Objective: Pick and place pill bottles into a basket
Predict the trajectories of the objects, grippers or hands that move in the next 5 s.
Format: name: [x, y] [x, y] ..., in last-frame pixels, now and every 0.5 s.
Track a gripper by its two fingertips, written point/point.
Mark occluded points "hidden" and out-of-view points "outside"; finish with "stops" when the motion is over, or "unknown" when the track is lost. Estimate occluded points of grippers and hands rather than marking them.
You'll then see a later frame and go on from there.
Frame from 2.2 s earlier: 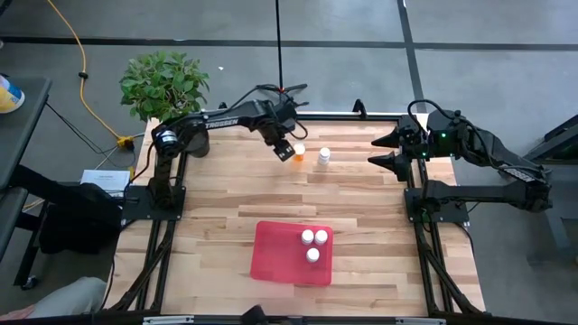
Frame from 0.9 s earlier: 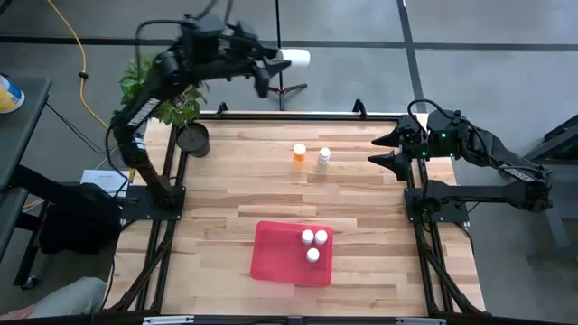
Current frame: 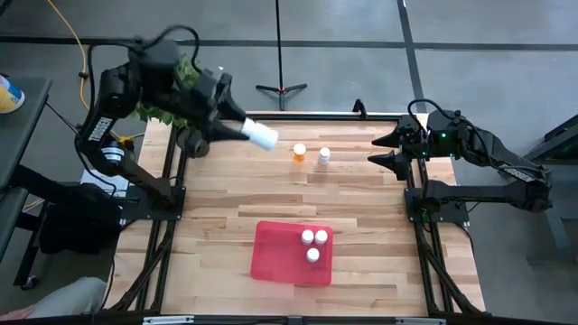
white pill bottle: [260, 135] [270, 180] [272, 216] [273, 225] [274, 227] [276, 231] [279, 239] hidden hidden hidden hidden
robot's left gripper: [255, 121]/[249, 136] [268, 168]/[262, 183] [270, 206]/[266, 219] [268, 208]/[266, 221] [271, 216]/[270, 229] [275, 221]/[273, 234] [279, 228]/[276, 241] [287, 234]/[285, 246] [292, 239]/[289, 251] stops
robot's right gripper: [367, 158]/[371, 143] [363, 158]/[367, 144] [359, 161]/[363, 147] [359, 159]/[363, 147] [357, 156]/[361, 144] [356, 154]/[360, 143] [347, 164]/[352, 151] [338, 170]/[342, 157] stops

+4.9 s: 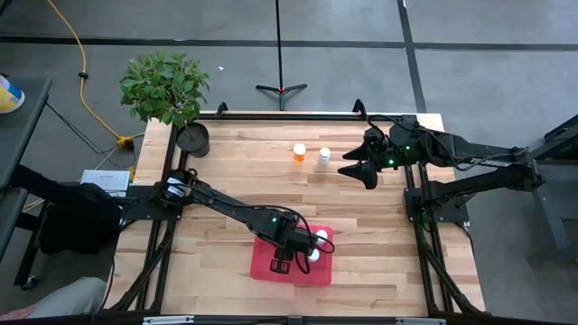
robot's left gripper: [293, 241]/[290, 253] [295, 244]/[293, 256] [297, 246]/[295, 258] [296, 246]/[294, 260] [305, 246]/[301, 264] [309, 217]/[305, 237] [291, 163]/[292, 183] [266, 126]/[272, 146] [268, 120]/[274, 141] [289, 117]/[293, 135] [286, 105]/[289, 118]
robot's right gripper: [338, 170]/[342, 158] [338, 170]/[342, 158] [338, 170]/[342, 158] [338, 171]/[342, 158] [338, 174]/[342, 161] [339, 179]/[342, 165] [344, 177]/[347, 162] [360, 166]/[362, 151] [364, 158]/[367, 144] [364, 159]/[367, 145] [365, 163]/[367, 148]

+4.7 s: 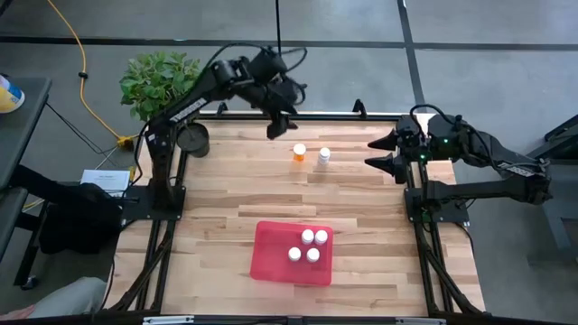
robot's left gripper: [295, 114]/[297, 129] [284, 114]/[287, 126] [288, 123]/[291, 136] [294, 123]/[299, 136] [293, 127]/[301, 143] [293, 136]/[303, 151] [294, 137]/[305, 152] [294, 141]/[305, 156] [294, 144]/[305, 160] [294, 148]/[301, 158] [295, 147]/[301, 157]

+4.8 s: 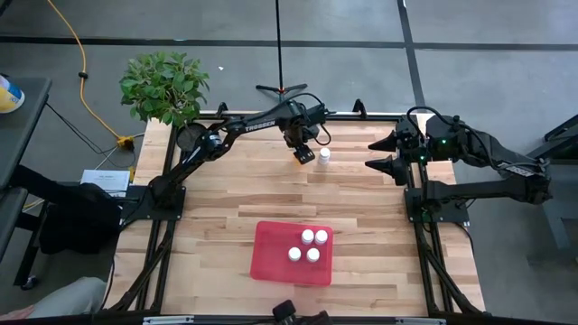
orange pill bottle with white cap: [299, 153] hidden hidden hidden [291, 125] hidden hidden hidden hidden hidden hidden
robot's left gripper: [295, 148]/[301, 157] [296, 142]/[302, 151] [295, 121]/[301, 131] [288, 110]/[294, 121] [279, 139]/[280, 152] [270, 189]/[267, 206] [268, 221]/[265, 238] [275, 230]/[273, 245] [280, 223]/[280, 238] [284, 225]/[284, 233] [288, 212]/[288, 221]
robot's right gripper: [365, 163]/[367, 148] [365, 162]/[367, 147] [365, 162]/[367, 147] [365, 161]/[368, 146] [365, 161]/[368, 146] [364, 160]/[368, 146] [358, 163]/[362, 150] [342, 172]/[345, 159] stops

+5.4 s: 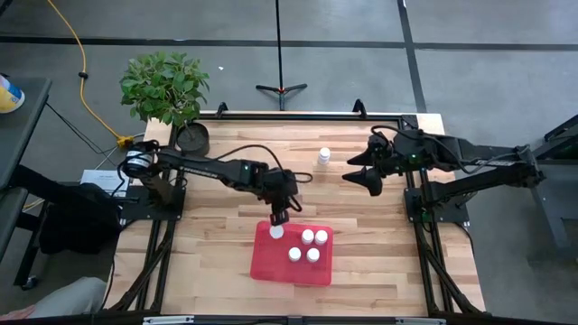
robot's left gripper: [288, 199]/[290, 207] [286, 165]/[289, 172] [273, 142]/[277, 149] [246, 134]/[250, 141] [225, 149]/[228, 155] [222, 151]/[224, 157] [222, 153]/[224, 159] [220, 152]/[222, 159] [210, 153]/[211, 158] [206, 161]/[205, 166] [210, 172]/[210, 177]
robot's right gripper: [342, 176]/[346, 163] [344, 170]/[348, 157] [350, 166]/[353, 152] [353, 164]/[356, 150] [354, 161]/[356, 146] [364, 148]/[369, 136] [354, 135]/[362, 129] [357, 107]/[368, 105] [349, 104]/[359, 98] [349, 114]/[359, 106] [341, 128]/[352, 120]

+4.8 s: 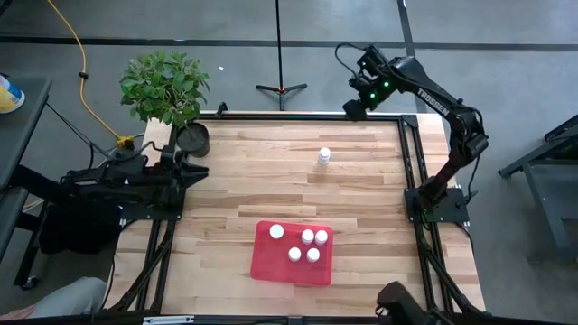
white pill bottle: [324, 156] [324, 156] [324, 156] [324, 156] [324, 156] [324, 156] [324, 156] [324, 157] [323, 156] [317, 147] hidden
robot's right gripper: [344, 118]/[355, 110] [332, 139]/[343, 130] [320, 147]/[331, 137] [318, 147]/[330, 138] [318, 156]/[330, 148] [314, 156]/[326, 148] [315, 159]/[326, 152] [319, 158]/[325, 154] [320, 158]/[326, 154] [310, 145]/[315, 140] [289, 149]/[293, 142]

